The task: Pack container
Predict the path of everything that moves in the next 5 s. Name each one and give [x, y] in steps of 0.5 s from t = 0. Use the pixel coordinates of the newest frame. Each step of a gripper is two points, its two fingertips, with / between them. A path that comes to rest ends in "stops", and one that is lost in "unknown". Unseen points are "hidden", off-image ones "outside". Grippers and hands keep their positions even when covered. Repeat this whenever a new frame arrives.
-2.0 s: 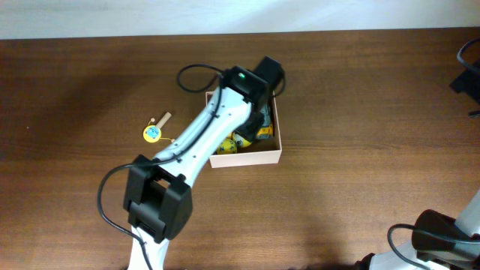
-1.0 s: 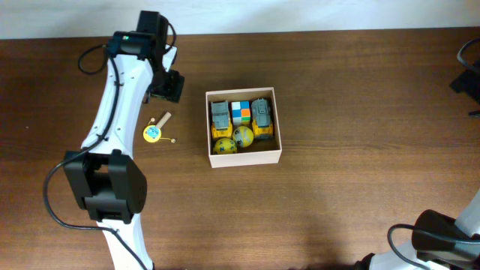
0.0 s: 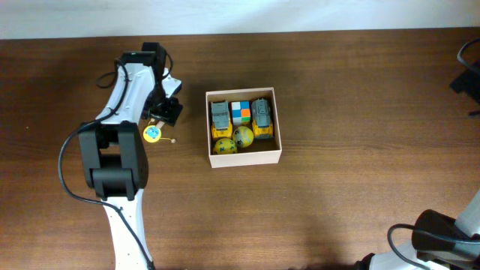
yellow rattle drum with wooden handle: [156, 130] [156, 130] [156, 130] [156, 130] [156, 132] [157, 133] [166, 140] [173, 105] [221, 110] [246, 121] [240, 134]
robot's left gripper: [152, 116]/[175, 124] [148, 119]/[171, 126] [153, 113]/[175, 121] [157, 120]/[173, 126] [160, 124]/[165, 126] [161, 126]/[165, 127] [171, 131]/[174, 132] [178, 93]/[182, 95] [231, 99]/[234, 101] [261, 115]/[264, 118] [251, 131]/[253, 135]

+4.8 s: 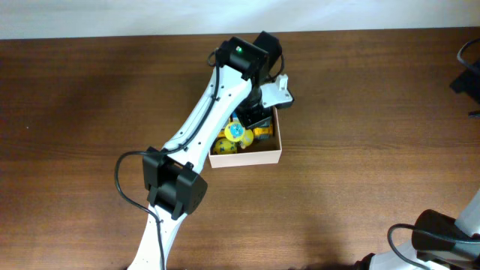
yellow rattle drum with wooden handle: [239, 129] [243, 143] hidden hidden hidden hidden hidden hidden hidden hidden hidden
robot's left gripper: [253, 123]/[255, 127] [249, 128]/[257, 141] [249, 121]/[263, 144] [192, 78]/[227, 95] [148, 76]/[189, 80] [151, 77]/[191, 80] [153, 62]/[193, 65] [139, 37]/[185, 39] [87, 100]/[136, 94] [104, 142]/[149, 140] [122, 169]/[163, 170]

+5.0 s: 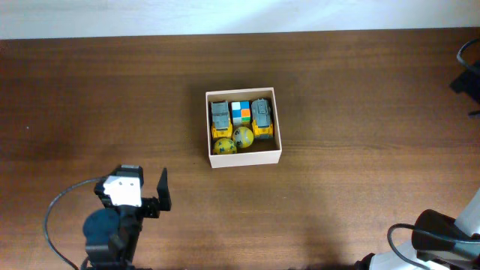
robot's left gripper: [122, 169]/[163, 170] [134, 176]/[173, 180] stops
robot's right gripper: [461, 89]/outside [461, 89]/outside [461, 89]/outside [461, 89]/outside [461, 89]/outside [461, 89]/outside [410, 46]/[454, 71] [368, 39]/[417, 49] [355, 109]/[402, 106] [335, 165]/[374, 160] [328, 170]/[364, 165]

